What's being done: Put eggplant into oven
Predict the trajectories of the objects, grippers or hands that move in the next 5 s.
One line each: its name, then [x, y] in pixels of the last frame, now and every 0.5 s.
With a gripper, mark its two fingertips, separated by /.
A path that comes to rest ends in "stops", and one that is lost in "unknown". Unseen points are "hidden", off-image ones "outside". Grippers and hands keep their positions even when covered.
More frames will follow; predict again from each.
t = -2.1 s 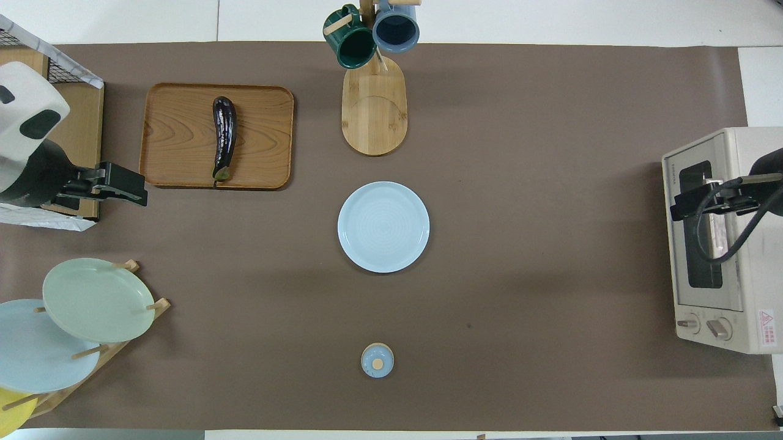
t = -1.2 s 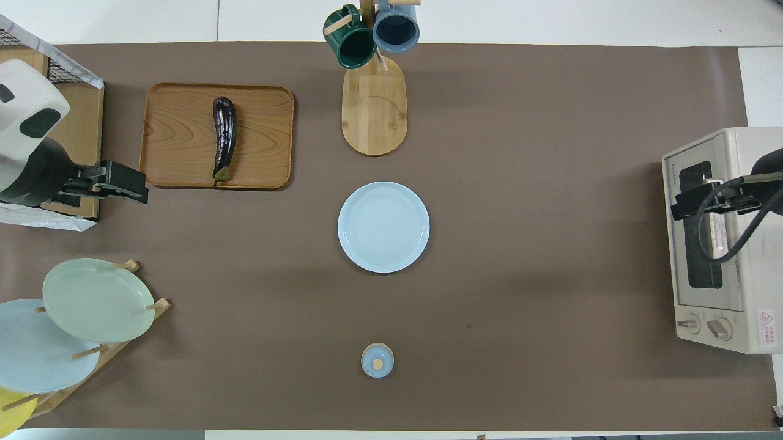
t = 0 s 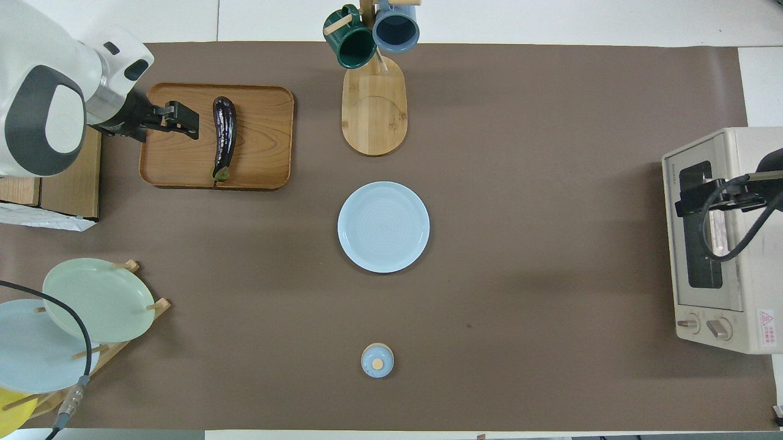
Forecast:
dark purple eggplant: [224, 141] [224, 141] [224, 141] [223, 140] [209, 132] [247, 159] [360, 226] [384, 238] stops
toaster oven door with glass window: [702, 222] [702, 222] [702, 222] [702, 222] [702, 222] [702, 222] [702, 222] [699, 222] [673, 223] [650, 225] [642, 228]
robot's left gripper: [194, 126]/[146, 128] [225, 111]/[181, 112] [236, 113]/[194, 113] [236, 127]/[206, 126] [224, 122]/[207, 122] [261, 142]/[242, 146] [370, 207]/[353, 209] [395, 223]/[378, 225] [395, 224]/[377, 226] [391, 210]/[348, 215] [270, 167]/[221, 174]
robot's right gripper: [744, 204]/[683, 208] [744, 203]/[683, 208] [747, 199]/[687, 203] [715, 203]/[703, 204] [720, 204]/[720, 204] [718, 207]/[718, 207] [726, 210]/[725, 210] [722, 212]/[722, 212] [677, 212]/[676, 212] [621, 204]/[620, 204] [599, 206]/[598, 206]

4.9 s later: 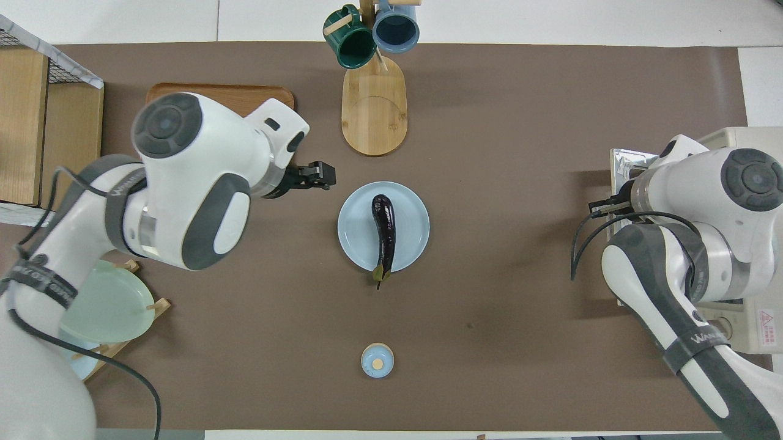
dark purple eggplant: [384, 238] [384, 238] [384, 238] [384, 238] [384, 238] [384, 238] [384, 238] [384, 238] [383, 240] [394, 238] [466, 224]
light blue plate: [384, 226] [384, 226] [384, 226] [384, 226] [384, 226] [384, 226] [384, 226] [384, 226] [383, 227] [395, 227] [468, 218]
robot's left gripper: [305, 174]/[257, 181] [172, 175]/[116, 179] [149, 201]/[88, 203] [140, 193]/[76, 192] [148, 197]/[86, 195] stops
robot's right gripper: [604, 205]/[603, 205] [589, 208]/[589, 208] [587, 209]/[587, 209] [575, 207]/[574, 207] [528, 186]/[513, 189] [467, 176]/[419, 182] [371, 202]/[323, 203] [351, 222]/[313, 225] [348, 232]/[331, 234] [349, 232]/[347, 232] [420, 217]/[419, 217]

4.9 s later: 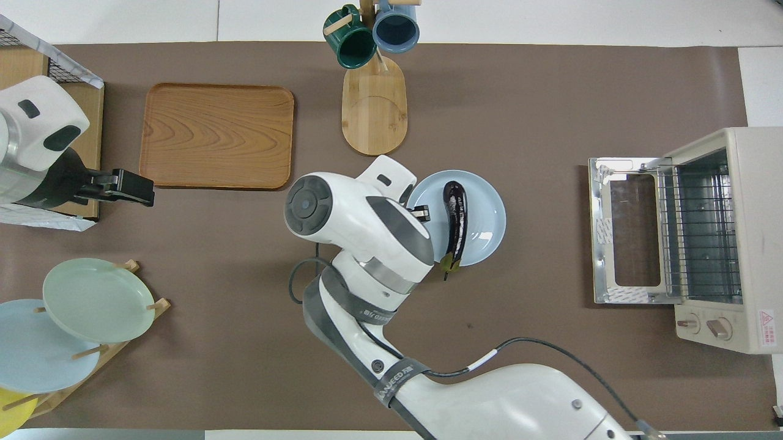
dark purple eggplant: [455, 226] [558, 204] hidden hidden hidden hidden hidden hidden hidden hidden hidden
light blue plate: [456, 219] [568, 208] hidden hidden [702, 224] [705, 229] hidden hidden [705, 230] stops
robot's right gripper: [409, 221]/[407, 221] [540, 211]/[538, 211] [609, 233]/[607, 234] [659, 232]/[657, 233] [666, 237]/[665, 237] [668, 240]/[657, 243] [658, 234]/[646, 237] [598, 216]/[598, 217] [584, 222]/[583, 222] stops

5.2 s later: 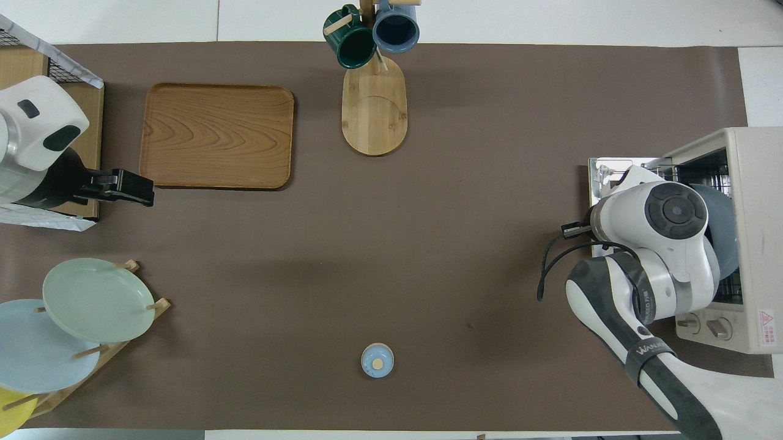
light blue plate: [705, 230] [705, 230] hidden hidden hidden [736, 230] stops
toaster oven door with glass window: [635, 230] [636, 229] [650, 225] [684, 222] [694, 222] [702, 222] stops
robot's right gripper: [585, 225]/[585, 225] [593, 224]/[592, 224] [639, 216]/[639, 216] [685, 213]/[684, 214] [718, 220]/[718, 220] [736, 207]/[724, 210] [720, 195]/[663, 203] [727, 200]/[666, 208] [738, 202]/[675, 209] [747, 203]/[684, 209] [745, 202]/[682, 208]

